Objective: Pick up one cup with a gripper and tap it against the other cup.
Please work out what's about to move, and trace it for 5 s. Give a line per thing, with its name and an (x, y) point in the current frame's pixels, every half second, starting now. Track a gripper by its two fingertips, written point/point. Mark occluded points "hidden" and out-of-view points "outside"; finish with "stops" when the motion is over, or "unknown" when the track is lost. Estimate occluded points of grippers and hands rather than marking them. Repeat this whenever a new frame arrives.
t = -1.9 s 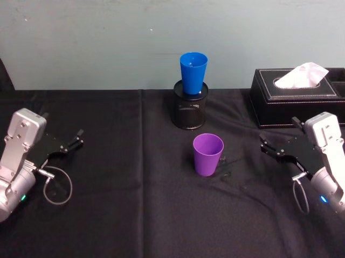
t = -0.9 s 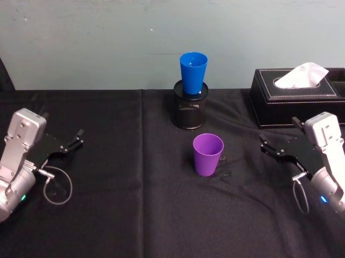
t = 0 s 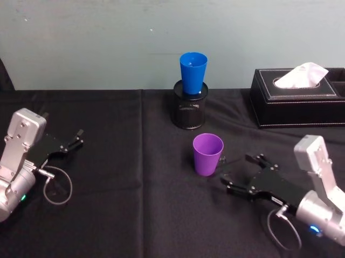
purple plastic cup: (208, 154) (208, 154) (208, 154) (205, 154) (208, 147) (213, 138) (218, 129) stops
robot's right gripper: (224, 179)/(247, 156) (202, 164)/(225, 144) (191, 158)/(214, 140) (190, 153)/(208, 139) (201, 127)/(220, 114) (202, 124)/(222, 111) stops

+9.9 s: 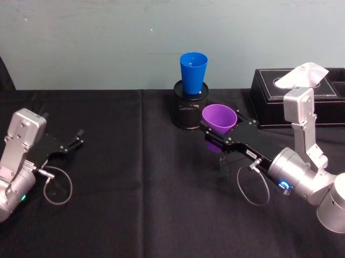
purple plastic cup: (219, 127) (218, 126) (212, 120) (202, 103) (198, 94) (199, 91) stops
robot's right gripper: (203, 124)/(222, 111) (203, 124)/(222, 111) (195, 117)/(214, 104) (186, 97)/(205, 86) (184, 86)/(203, 77) (185, 83)/(204, 75) stops

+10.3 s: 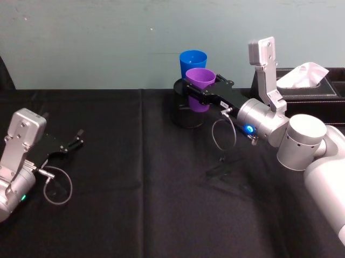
purple plastic cup: (200, 89) (200, 89) (200, 89) (200, 89) (202, 94) (204, 99) (206, 108) (209, 129) (212, 145) (212, 151) (212, 153)
robot's right gripper: (186, 82)/(204, 75) (186, 82)/(204, 75) (186, 82)/(204, 75) (186, 82)/(204, 75) (186, 82)/(204, 75) (186, 82)/(204, 75) (192, 103)/(211, 94) (191, 132)/(210, 120) (198, 142)/(217, 131) (194, 148)/(216, 136) (194, 137)/(221, 122)

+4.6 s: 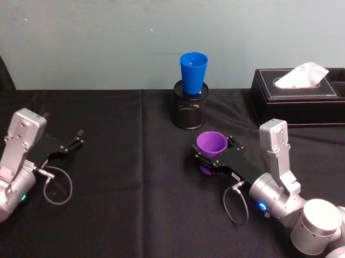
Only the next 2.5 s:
robot's right gripper: (194, 148)/(217, 135) (197, 132)/(224, 117) (235, 107)/(267, 97) (243, 114)/(275, 105) stops

